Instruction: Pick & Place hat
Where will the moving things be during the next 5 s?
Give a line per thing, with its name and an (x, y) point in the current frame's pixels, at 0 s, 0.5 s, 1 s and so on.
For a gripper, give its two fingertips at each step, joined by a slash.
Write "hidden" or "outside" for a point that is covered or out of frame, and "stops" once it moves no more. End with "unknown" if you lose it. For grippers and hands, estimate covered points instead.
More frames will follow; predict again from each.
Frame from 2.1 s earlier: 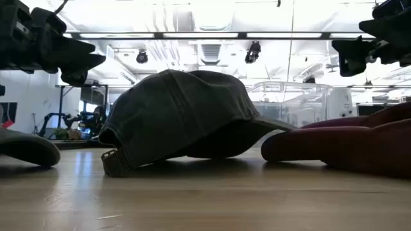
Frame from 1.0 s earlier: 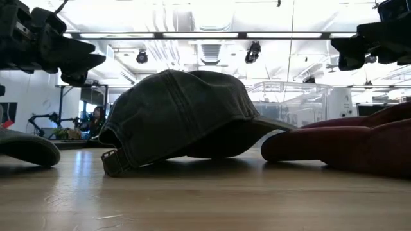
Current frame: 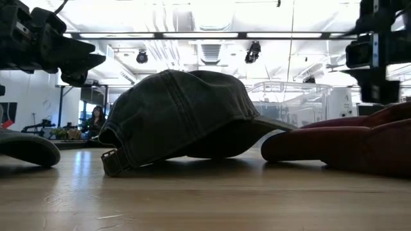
maroon baseball cap: (363, 141) (363, 141) (363, 144) (348, 100) (310, 36) (286, 48) (278, 75) (275, 100) (277, 117) stops
dark gray baseball cap: (186, 120) (186, 120) (187, 119) (191, 113) (196, 112) (195, 125) (193, 125) stops
clear plastic bin: (284, 116) (284, 116) (284, 116) (280, 115) (272, 115) (270, 118) stops
robot's left gripper: (101, 47)/(91, 36) (101, 47)/(91, 36) (101, 47)/(91, 36) (101, 47)/(91, 36) (101, 48)/(91, 37) (101, 48)/(91, 37) (101, 48)/(91, 37) (101, 40)/(91, 24) (107, 39)/(103, 21) (112, 41)/(106, 22) (105, 83)/(97, 68)
robot's right gripper: (335, 43)/(337, 72) (379, 90)/(384, 103) (405, 141)/(397, 146) (355, 101)/(355, 101) (287, 1)/(287, 1) (263, 51)/(263, 51) (275, 81)/(275, 81) (259, 80)/(264, 80) (250, 59)/(261, 64) (250, 23)/(253, 36) (205, 70)/(210, 79)

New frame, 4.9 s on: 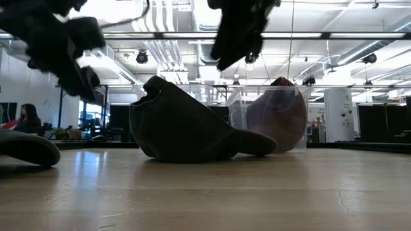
dark gray baseball cap: (191, 125) (191, 125) (191, 120) (191, 79) (191, 39) (170, 60) (182, 106) (179, 108) (175, 109) stops
olive green baseball cap: (16, 146) (16, 146) (16, 146) (16, 146) (16, 146) (16, 146) (16, 146) (30, 147) (43, 147) (69, 147) (112, 144)
robot's left gripper: (101, 81)/(92, 66) (117, 84)/(110, 70) (120, 60)/(114, 41) outside outside outside (109, 13)/outside (32, 48)/(20, 29) outside (164, 63)/(163, 47) (146, 8)/outside
robot's right gripper: (212, 60)/(216, 70) (174, 108)/(181, 114) (167, 89)/(168, 90) outside (178, 8)/(178, 8) (173, 39)/(173, 39) (182, 66)/(183, 67) (185, 10)/(191, 17) (195, 8)/(203, 14) outside/(231, 9) (298, 19)/(309, 36)

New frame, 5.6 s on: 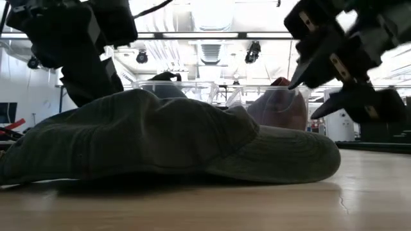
maroon baseball cap: (277, 117) (277, 117) (277, 117) (279, 117) (287, 117) (288, 117) (291, 118) stops
dark gray baseball cap: (173, 110) (173, 110) (173, 110) (181, 111) (202, 113) (200, 115) (203, 117) stops
olive green baseball cap: (164, 141) (170, 107) (176, 73) (189, 46) (206, 44) (214, 21) (213, 56) (212, 94) (213, 104) stops
clear plastic bin: (175, 117) (175, 117) (175, 117) (181, 116) (198, 116) (196, 118) (199, 118) stops
clear plastic bin: (269, 118) (269, 118) (269, 118) (271, 118) (279, 118) (279, 118) (283, 118) (286, 118) stops
robot's left gripper: (129, 63)/(122, 42) (146, 104)/(142, 84) outside outside outside outside outside outside outside outside outside
robot's right gripper: (290, 93)/(310, 120) (281, 125)/(301, 156) (243, 83)/(245, 86) outside (215, 8)/(216, 8) outside (217, 52)/(218, 52) (213, 69)/(214, 69) (197, 71)/(204, 72) (215, 4)/(223, 14) (287, 23)/(294, 35)

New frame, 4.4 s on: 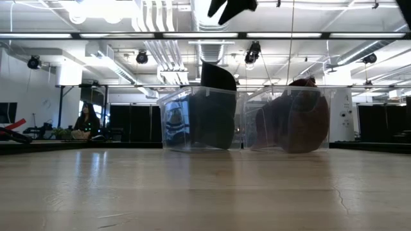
dark gray baseball cap: (205, 119) (205, 119) (205, 119) (205, 119) (205, 119) (205, 119) (200, 119) (199, 119) (199, 119) (196, 120) (193, 120)
robot's left gripper: outside outside (148, 20)/(149, 9) (134, 4)/outside (106, 27)/(108, 19) (96, 26)/(97, 17) (94, 31)/(96, 22) (94, 30)/(96, 22) (94, 30)/(96, 21) (96, 32)/(98, 23) (97, 31)/(99, 23)
robot's right gripper: (209, 17)/(218, 24) (268, 12)/(273, 24) outside outside (189, 51)/(199, 59) (177, 77)/(189, 82) (154, 50)/(166, 60) (225, 70)/(226, 68) (228, 83)/(229, 83) (230, 96)/(230, 96) (231, 96)/(231, 96)

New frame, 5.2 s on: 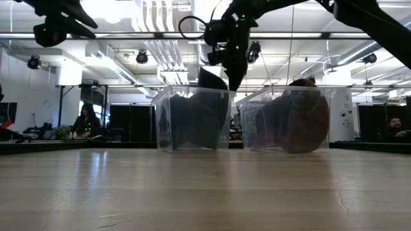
dark gray baseball cap: (191, 121) (182, 121) (159, 121) stops
olive green baseball cap: (207, 105) (200, 105) (182, 103) stops
clear plastic bin: (193, 119) (186, 119) (167, 118) stops
robot's left gripper: (99, 29)/(101, 21) (99, 28)/(102, 20) (99, 28)/(101, 20) (99, 38)/(101, 30) stops
robot's right gripper: (231, 96)/(231, 96) (229, 105)/(229, 105) (210, 91)/(210, 91) (238, 64)/(238, 64) (275, 96)/(275, 96) (265, 92)/(265, 92) (251, 89)/(251, 89) (258, 57)/(258, 57) (296, 72)/(296, 72) (284, 85)/(284, 85) (280, 88)/(280, 88)

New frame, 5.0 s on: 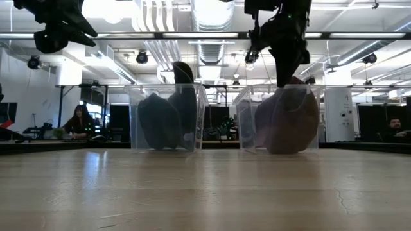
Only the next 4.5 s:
robot's left gripper: (98, 37)/(101, 29) outside outside outside outside outside (87, 1)/outside stops
robot's right gripper: (280, 88)/(280, 88) (266, 39)/(266, 39) (344, 37)/(344, 38) (346, 38)/(346, 38) (343, 13)/(343, 13) (324, 13)/(324, 13) (317, 39)/(317, 39) (314, 55)/(314, 55) (314, 54)/(314, 54) (339, 25)/(339, 25)

